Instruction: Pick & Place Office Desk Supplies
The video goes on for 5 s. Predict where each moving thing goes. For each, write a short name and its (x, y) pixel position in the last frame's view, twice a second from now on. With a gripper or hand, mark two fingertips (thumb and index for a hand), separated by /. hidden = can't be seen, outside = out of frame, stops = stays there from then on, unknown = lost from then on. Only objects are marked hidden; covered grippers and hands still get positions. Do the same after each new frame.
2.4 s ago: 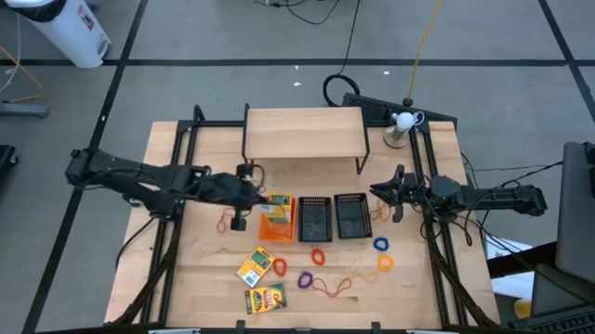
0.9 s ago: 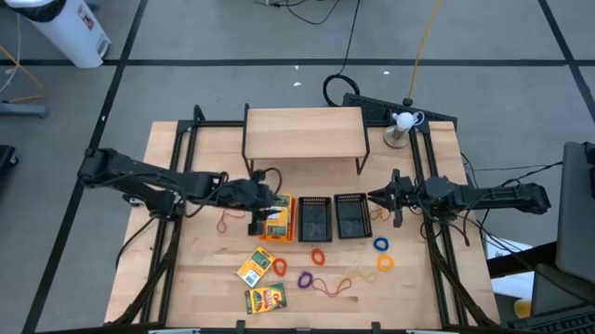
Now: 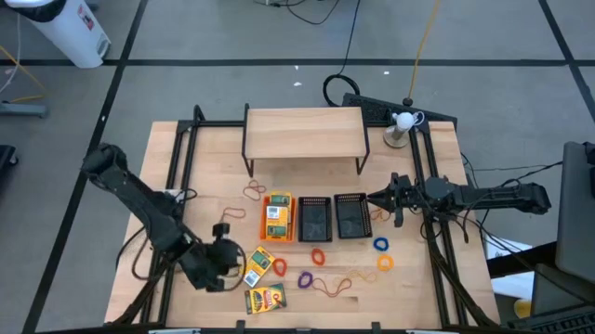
robot's left gripper: (242, 257)/(242, 265) (245, 278)/(243, 286) (257, 282)/(255, 290) (265, 278)/(262, 285) (259, 275)/(257, 282) (252, 286)/(250, 294) (250, 286)/(247, 294) (250, 287)/(246, 294) (252, 287)/(248, 294) (261, 284)/(257, 291) (276, 283)/(271, 290)

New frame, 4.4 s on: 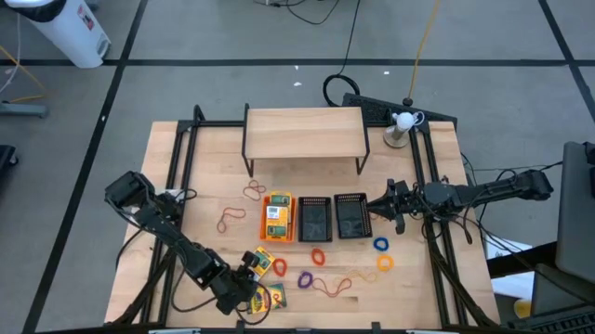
robot's left gripper: (258, 284)/(255, 290) (274, 286)/(270, 293) (278, 281)/(273, 287) (281, 288)/(276, 294) (284, 287)/(279, 293) (283, 277)/(278, 284) (268, 255)/(266, 262) (256, 254)/(255, 261) (260, 246)/(259, 253) stops
robot's right gripper: (367, 209)/(366, 206) (367, 210)/(366, 207) (367, 210)/(366, 207) (366, 210)/(366, 207) (366, 211)/(366, 208) (367, 219)/(367, 216) stops

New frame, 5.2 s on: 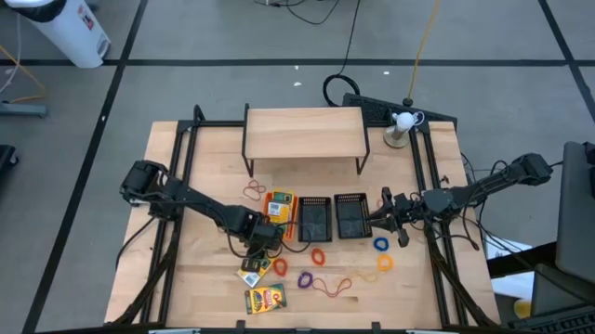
yellow crayon box: (256, 266) (254, 271) (252, 275) (252, 275) (252, 275) (252, 275) (252, 275) (252, 275) (251, 275) (254, 279) (266, 276)
robot's left gripper: (264, 248)/(263, 255) (260, 258)/(259, 264) (261, 252)/(260, 258) (256, 252)/(256, 259) (247, 257)/(247, 263) (251, 257)/(251, 262) (252, 256)/(251, 261) (257, 254)/(256, 260) (255, 258)/(255, 262) (259, 263)/(259, 263) (265, 261)/(265, 261)

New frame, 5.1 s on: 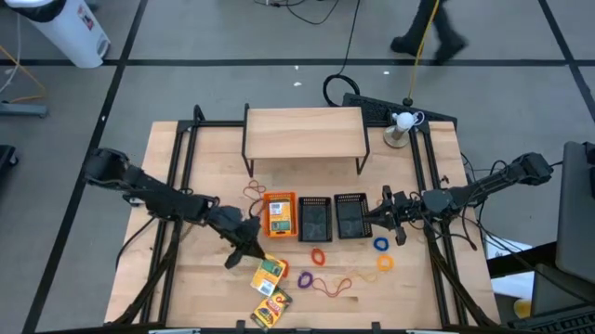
yellow crayon box: (269, 275) (280, 232) (281, 216) stops
hand on the right: outside outside outside outside outside outside outside outside outside (39, 19)/(47, 20) (43, 60)/(52, 61)
robot's left gripper: (266, 258)/(266, 258) (271, 218)/(271, 218) (271, 202)/(271, 202) (270, 201)/(270, 205) (271, 223)/(269, 230) (252, 248)/(251, 254) (254, 278)/(252, 284) (260, 289)/(258, 294) (267, 283)/(262, 293) stops

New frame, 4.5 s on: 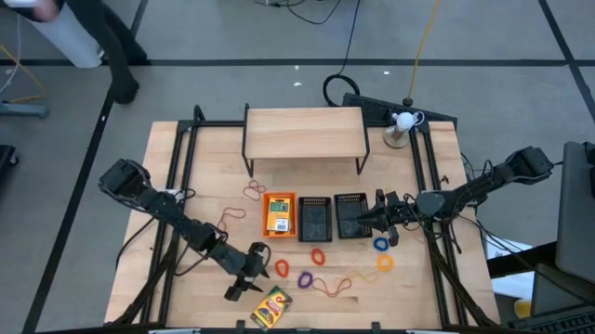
yellow crayon box: (271, 308) (271, 308) (271, 308) (271, 308) (271, 308) (271, 308) (271, 309) (271, 309) (273, 308) (281, 295) (281, 269)
hand on the right: (39, 19)/(47, 20) (43, 60)/(52, 61) (48, 101)/(57, 102) outside outside outside outside outside outside outside outside
robot's left gripper: (269, 279)/(262, 292) (270, 279)/(263, 292) (272, 276)/(267, 289) (278, 286)/(272, 298) (278, 284)/(272, 296) (276, 286)/(271, 298) (278, 285)/(273, 297) (278, 291)/(275, 297) (276, 294)/(276, 294) (281, 286)/(281, 286) (274, 261)/(274, 261)

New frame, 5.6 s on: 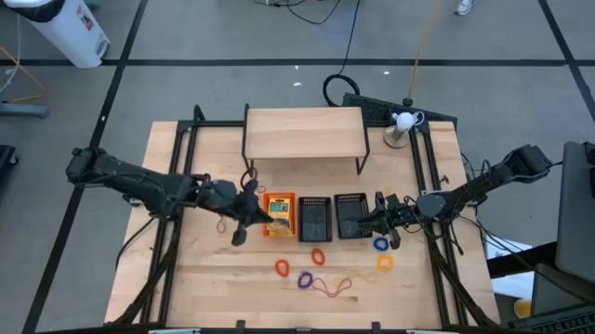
robot's left gripper: (273, 220)/(273, 220) (272, 211)/(272, 211) (275, 218)/(275, 219) (276, 213)/(276, 219) (278, 209)/(277, 222) (284, 206)/(281, 219) (291, 185)/(290, 198) (285, 224)/(281, 239) (256, 223)/(256, 237) (235, 222)/(235, 234) (237, 221)/(236, 233)
robot's right gripper: (360, 225)/(359, 222) (360, 225)/(359, 222) (359, 225)/(359, 222) (359, 225)/(359, 222) (360, 225)/(359, 222) (359, 222)/(358, 219) (360, 210)/(360, 207) (366, 242)/(364, 238) (370, 248)/(368, 244) (370, 245)/(369, 241) (367, 242)/(367, 239)

